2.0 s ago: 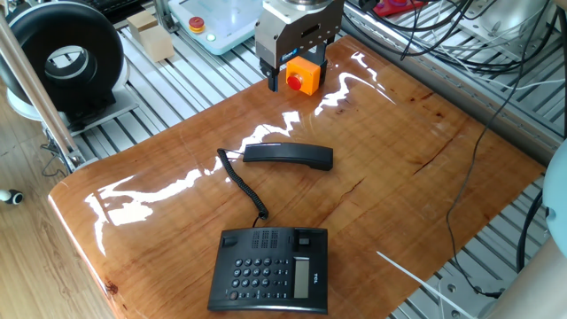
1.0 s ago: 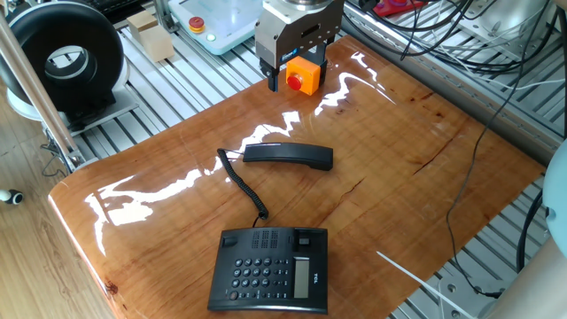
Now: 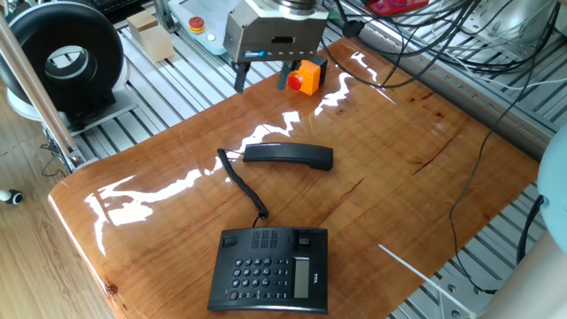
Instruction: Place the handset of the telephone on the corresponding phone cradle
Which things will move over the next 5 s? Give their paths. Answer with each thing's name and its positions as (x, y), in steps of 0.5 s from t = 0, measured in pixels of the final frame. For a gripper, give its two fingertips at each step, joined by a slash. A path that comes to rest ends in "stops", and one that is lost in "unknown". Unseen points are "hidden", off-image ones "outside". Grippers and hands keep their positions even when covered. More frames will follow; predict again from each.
gripper: (257, 89)/(261, 89) (260, 88)/(264, 88) (264, 88)/(268, 88) (270, 86)/(273, 85) (281, 84)/(288, 82) (302, 82)/(305, 81) (318, 77)/(321, 75) (322, 74)/(325, 72) (323, 62)/(326, 60) (303, 61)/(306, 59) (293, 65)/(296, 63)

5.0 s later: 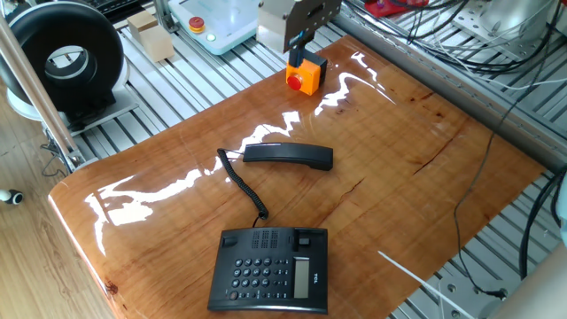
gripper: (294, 63)/(297, 61) (292, 74)/(294, 72) (300, 82)/(302, 80) (301, 101)/(303, 99) (305, 130)/(307, 128) (311, 142)/(313, 140) (308, 134)/(310, 131) (297, 115)/(299, 113) (289, 106)/(292, 104) (282, 108)/(284, 106) (275, 119)/(278, 117)

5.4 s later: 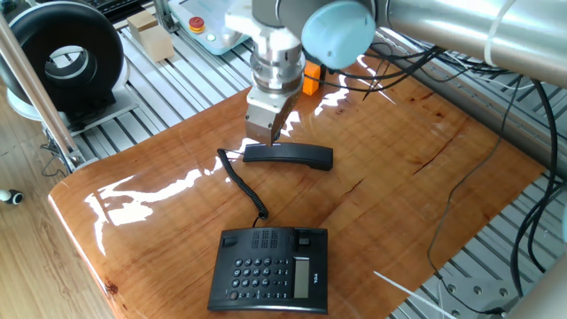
gripper: (274, 136)/(275, 134) (272, 144)/(283, 119) (264, 135)/(271, 117) (276, 139)/(281, 124) (288, 152)/(295, 129) (288, 155)/(295, 132) (284, 156)/(292, 133) (279, 155)/(286, 132) (279, 158)/(286, 134) (282, 160)/(286, 144) (285, 157)/(288, 147)

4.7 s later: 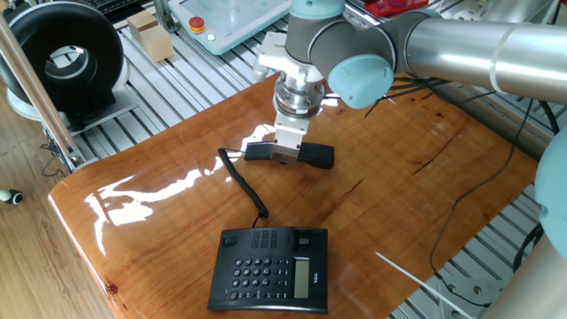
black telephone handset: (291, 153) (291, 152) (294, 154) (296, 155) (291, 153) (283, 149) (297, 152) (299, 149) (297, 153) (295, 169) (294, 185)
gripper: (282, 161)/(287, 145) (286, 154)/(287, 148) (287, 153)/(288, 150) (293, 157)/(294, 155) (283, 152)/(284, 149) (277, 148)/(278, 146) (292, 152)/(293, 149) (295, 149)/(296, 147) (290, 149)/(291, 147) (292, 169)/(294, 166) (292, 185)/(294, 182)

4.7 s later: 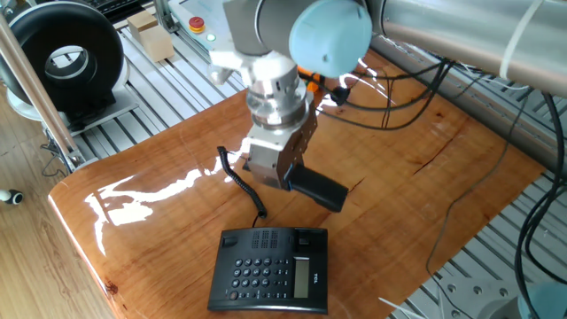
black telephone handset: (296, 180) (293, 188) (292, 195) (291, 198) (288, 195) (285, 192) (283, 187) stops
gripper: (294, 178)/(296, 175) (291, 188)/(293, 185) (291, 197)/(293, 194) (290, 197)/(292, 195) (288, 194)/(290, 191) (283, 195)/(285, 192) (282, 188)/(284, 185) (280, 188)/(282, 186) stops

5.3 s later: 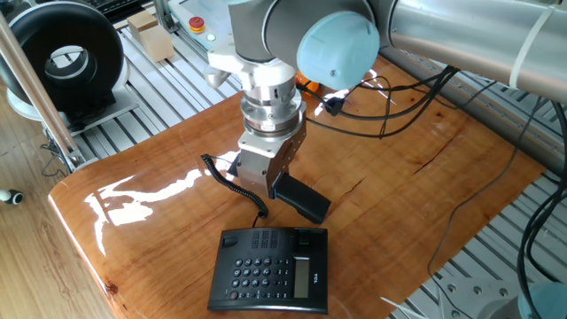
black telephone handset: (279, 185) (276, 187) (275, 187) (280, 186) (284, 185) (283, 184) (267, 182) (262, 186) (257, 189) (255, 196) (265, 215)
gripper: (278, 186)/(280, 184) (276, 190)/(278, 187) (271, 188)/(273, 185) (277, 188)/(279, 185) (283, 186)/(285, 183) (284, 183)/(286, 180) (263, 187)/(266, 185) (258, 198)/(261, 196) (253, 192)/(255, 189) (251, 193)/(254, 191) (259, 212)/(261, 210)

